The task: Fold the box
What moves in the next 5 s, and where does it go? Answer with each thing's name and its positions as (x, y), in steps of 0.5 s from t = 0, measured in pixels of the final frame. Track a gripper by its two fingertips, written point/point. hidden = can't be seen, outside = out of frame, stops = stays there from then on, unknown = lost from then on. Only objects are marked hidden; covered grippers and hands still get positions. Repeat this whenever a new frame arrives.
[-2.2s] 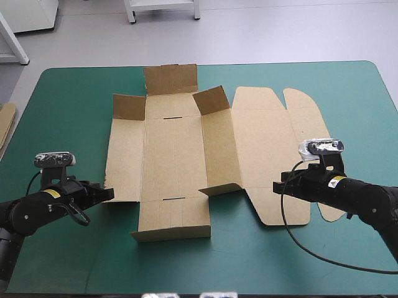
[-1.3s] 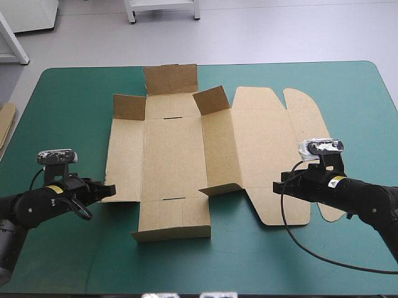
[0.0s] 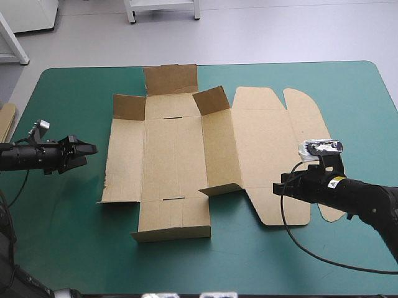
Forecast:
brown cardboard box: (213, 154) (213, 154) (214, 154) (208, 149) (187, 140) (189, 160) (189, 180) (173, 174) (207, 192) (211, 192) (215, 191)
left gripper: (97, 149)/(86, 161) (122, 162)/(111, 173) (132, 164)/(125, 170) (124, 153)/(121, 156) (105, 112)/(103, 112) (124, 111)/(124, 112) (142, 109)/(145, 111) (141, 99)/(143, 102) (161, 115)/(164, 119) (169, 115)/(171, 118) (176, 114)/(178, 117)

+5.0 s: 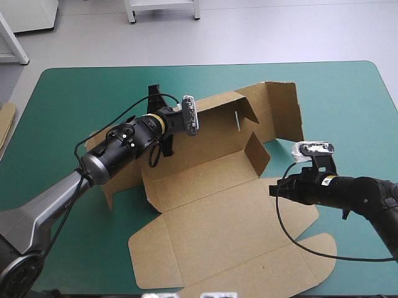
brown cardboard box: (215, 191) (200, 185) (189, 178) (189, 178) (189, 178) (189, 178) (189, 178) (188, 179) stops
left gripper: (176, 114)/(178, 117) (165, 111)/(167, 114) (162, 110)/(164, 113) stops
right gripper: (293, 183)/(297, 183) (293, 182)/(297, 182) (293, 180)/(297, 180) (287, 165)/(291, 165) (268, 116)/(271, 116) (252, 82)/(255, 81) (250, 73)/(254, 72) (246, 77)/(250, 77) (243, 86)/(247, 86) (244, 95)/(247, 95) (244, 103)/(247, 104)

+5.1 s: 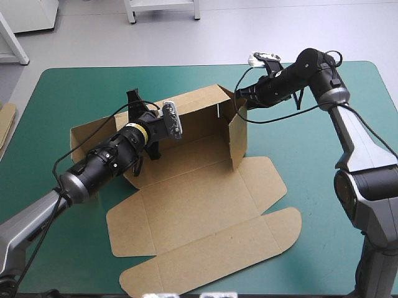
brown cardboard box: (186, 181) (185, 182) (185, 182) (185, 182) (185, 182) (184, 182) (184, 182) (184, 182) (184, 182) (187, 187) (192, 194)
left gripper: (162, 112)/(164, 115) (161, 112)/(163, 115) (161, 113)/(163, 116) (161, 113)/(163, 116) (161, 113)/(163, 116) (161, 113)/(163, 116) (160, 111)/(163, 117) (156, 107)/(166, 126) (156, 112)/(172, 139) (158, 125)/(177, 155) (134, 124)/(150, 147)
right gripper: (244, 106)/(248, 106) (239, 115)/(241, 116) (233, 124)/(235, 126) (223, 130)/(225, 133) (214, 134)/(217, 137) (216, 132)/(218, 134) (217, 130)/(220, 132) (217, 130)/(223, 130) (216, 130)/(224, 129) (215, 132)/(223, 130) (221, 133)/(227, 131)

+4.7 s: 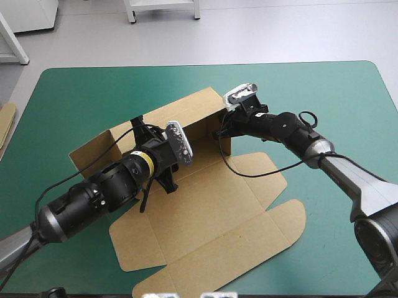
brown cardboard box: (188, 189) (194, 197) (201, 205) (208, 206) (214, 200) (215, 198) (213, 197) (213, 197) (213, 197) (213, 197) (220, 193)
left gripper: (159, 131)/(178, 161) (117, 119)/(131, 138) (74, 106)/(83, 114) (55, 105)/(59, 107) (61, 106)/(65, 107) (61, 106)/(65, 107) (61, 107)/(65, 108) (62, 107)/(66, 108) stops
right gripper: (215, 133)/(221, 131) (225, 133)/(231, 132) (236, 134)/(241, 133) (258, 135)/(262, 134) (249, 122)/(254, 121) (241, 120)/(246, 119) (241, 108)/(253, 106) (240, 122)/(252, 121) (240, 133)/(253, 131) (240, 141)/(256, 137) (250, 135)/(259, 132)

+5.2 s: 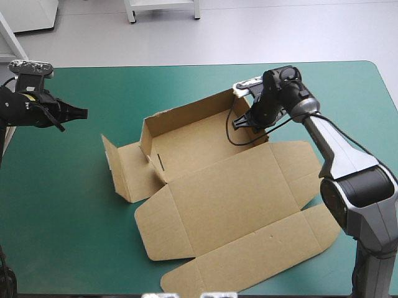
brown cardboard box: (224, 191) (246, 138) (242, 141) (237, 146) (231, 150) (230, 152) (227, 159) (224, 167) (221, 172) (223, 173) (227, 173)
left gripper: (64, 109)/(68, 110) (85, 116)/(87, 118) (109, 107)/(111, 110) (134, 98)/(135, 101) (159, 89)/(158, 93) (160, 83)/(154, 92) (154, 93)/(159, 101) (147, 107)/(166, 111) (140, 117)/(165, 119) (142, 124)/(160, 125) (147, 128)/(155, 129)
right gripper: (254, 132)/(261, 130) (298, 90)/(304, 89) (292, 91)/(297, 90) (284, 92)/(289, 91) (277, 94)/(282, 93) (274, 97)/(279, 96) (267, 103)/(272, 101) (259, 109)/(264, 108) (252, 112)/(257, 111) stops

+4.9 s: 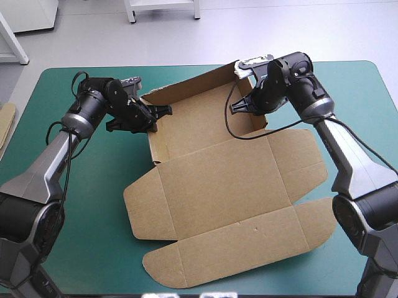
brown cardboard box: (227, 174) (216, 174) (201, 177) stops
left gripper: (147, 129)/(155, 130) (146, 124)/(153, 125) (144, 119)/(150, 120) (148, 120)/(153, 121) (150, 120)/(156, 121) (148, 118)/(160, 119) (145, 111)/(173, 112) (132, 104)/(163, 109) (105, 136)/(140, 144) (77, 179)/(115, 185) (72, 206)/(103, 210)
right gripper: (254, 114)/(259, 113) (250, 119)/(255, 118) (244, 127)/(249, 126) (244, 135)/(249, 135) (245, 134)/(251, 133) (243, 130)/(255, 129) (240, 118)/(263, 114) (244, 108)/(271, 104) (248, 115)/(275, 110) (247, 115)/(274, 111) (241, 126)/(266, 122)

